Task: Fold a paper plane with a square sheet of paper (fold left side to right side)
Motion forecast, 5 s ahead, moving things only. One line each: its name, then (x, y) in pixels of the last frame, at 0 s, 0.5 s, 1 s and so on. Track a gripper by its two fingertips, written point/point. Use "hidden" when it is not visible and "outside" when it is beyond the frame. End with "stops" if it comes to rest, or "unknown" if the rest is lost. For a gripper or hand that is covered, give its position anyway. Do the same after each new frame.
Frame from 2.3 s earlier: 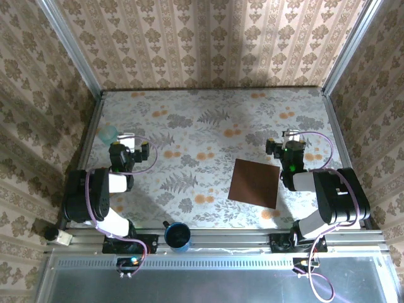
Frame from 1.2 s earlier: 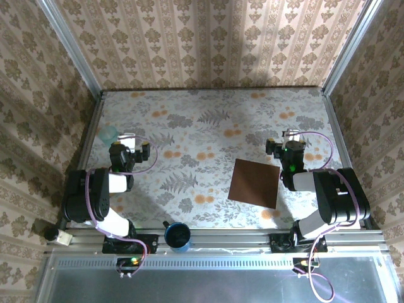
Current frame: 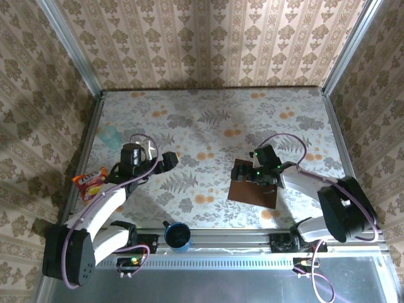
brown square paper sheet: (254, 183) (225, 168) (217, 166) (216, 165) (217, 164) (217, 165) (228, 158) (224, 159) (214, 159) (212, 155) (213, 159)
robot's left gripper: (160, 162)/(176, 157) (160, 164)/(175, 159) (179, 169)/(187, 166) (199, 172)/(203, 171) (200, 173)/(203, 172) (202, 171)/(205, 170) (179, 155)/(191, 153) (173, 147)/(184, 153) (192, 146)/(196, 159) (198, 153)/(198, 154) (201, 157)/(201, 157)
robot's right gripper: (234, 175)/(253, 178) (206, 163)/(223, 163) (216, 147)/(234, 147) (220, 149)/(239, 146) (220, 154)/(237, 151) (221, 163)/(230, 161) (228, 159)/(233, 158) (226, 156)/(228, 154) (216, 159)/(217, 156) (219, 155)/(221, 153) (234, 152)/(244, 151)

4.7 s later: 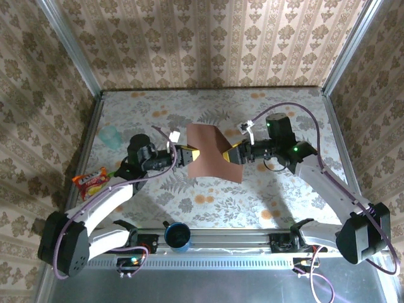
brown square paper sheet: (213, 153) (214, 163) (213, 168) (213, 170) (216, 170) stops
robot's left gripper: (199, 152)/(199, 152) (201, 163)/(201, 163) (200, 167)/(200, 167) (198, 168)/(201, 168) (199, 164)/(206, 162) (207, 165)/(216, 164) (211, 167)/(222, 166) (215, 168)/(220, 167) (214, 169)/(217, 169) stops
robot's right gripper: (224, 154)/(229, 150) (237, 154)/(246, 155) (234, 165)/(237, 166) (233, 171)/(234, 171) (232, 171)/(234, 171) (231, 171)/(233, 171) (231, 171)/(233, 171) (231, 170)/(233, 171) (231, 170)/(232, 170) (231, 168)/(233, 169) (226, 166)/(232, 168)

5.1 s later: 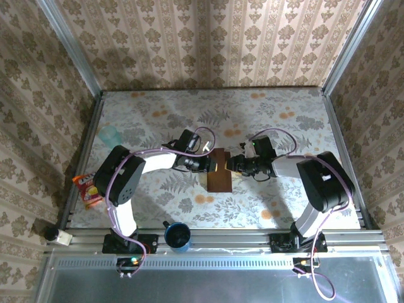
robot's left gripper: (214, 170)/(216, 169) (214, 170)/(217, 170) (211, 169)/(218, 169) (205, 167)/(216, 167) (206, 170)/(215, 170) stops
robot's right gripper: (226, 166)/(232, 169) (221, 166)/(225, 167) (224, 168)/(224, 168) (225, 169)/(226, 170) (224, 169)/(225, 170) (229, 165)/(234, 167) (240, 161)/(247, 163) (241, 163)/(248, 165) (242, 164)/(248, 166) (241, 163)/(248, 166) (238, 165)/(244, 167)

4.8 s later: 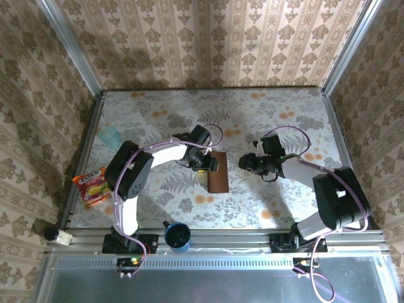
robot's left gripper: (206, 171)/(215, 171) (206, 171)/(215, 171) (206, 171)/(215, 171) (203, 168)/(216, 169) (213, 167)/(215, 167) (210, 172)/(210, 172) (205, 174)/(206, 173) (213, 173)/(213, 173) stops
robot's right gripper: (240, 164)/(247, 166) (230, 170)/(231, 170) (224, 171)/(225, 171) (225, 171)/(225, 171) (225, 171)/(225, 171) (225, 171)/(225, 171) (225, 171)/(226, 171) (225, 171)/(225, 171) (224, 171)/(225, 171) (218, 165)/(218, 165) (216, 166)/(217, 166)

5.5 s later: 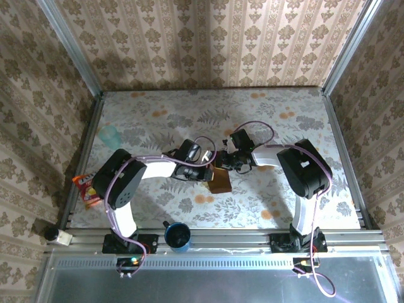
robot's left gripper: (212, 179)/(212, 179) (212, 187)/(212, 187) (212, 191)/(213, 191) (208, 194)/(208, 194) (213, 174)/(213, 174) (212, 176)/(212, 176) (216, 177)/(216, 177) (216, 176)/(216, 176) (217, 172)/(217, 172) (214, 172)/(214, 172) (211, 163)/(211, 163)
robot's right gripper: (217, 165)/(218, 165) (217, 166)/(217, 166) (217, 166)/(217, 166) (217, 165)/(218, 166) (217, 165)/(218, 165) (220, 165)/(221, 165) (222, 176)/(222, 176) (222, 181)/(222, 181) stops

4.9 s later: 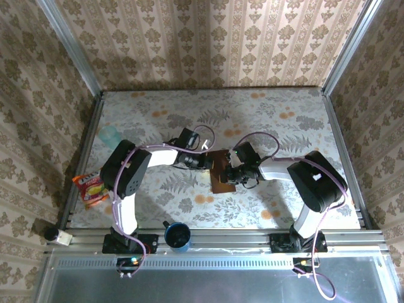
robot's left gripper: (212, 166)/(212, 166) (209, 154)/(209, 154) (205, 148)/(205, 148) (214, 159)/(214, 159) (213, 168)/(213, 168) stops
robot's right gripper: (222, 180)/(223, 180) (222, 180)/(222, 180) (221, 180)/(222, 180) (221, 178)/(222, 178) (221, 177)/(222, 178) (227, 167)/(231, 168) (238, 181)/(243, 184) (234, 184)/(239, 186) (231, 178)/(235, 181) (231, 172)/(235, 174) (231, 166)/(233, 167)

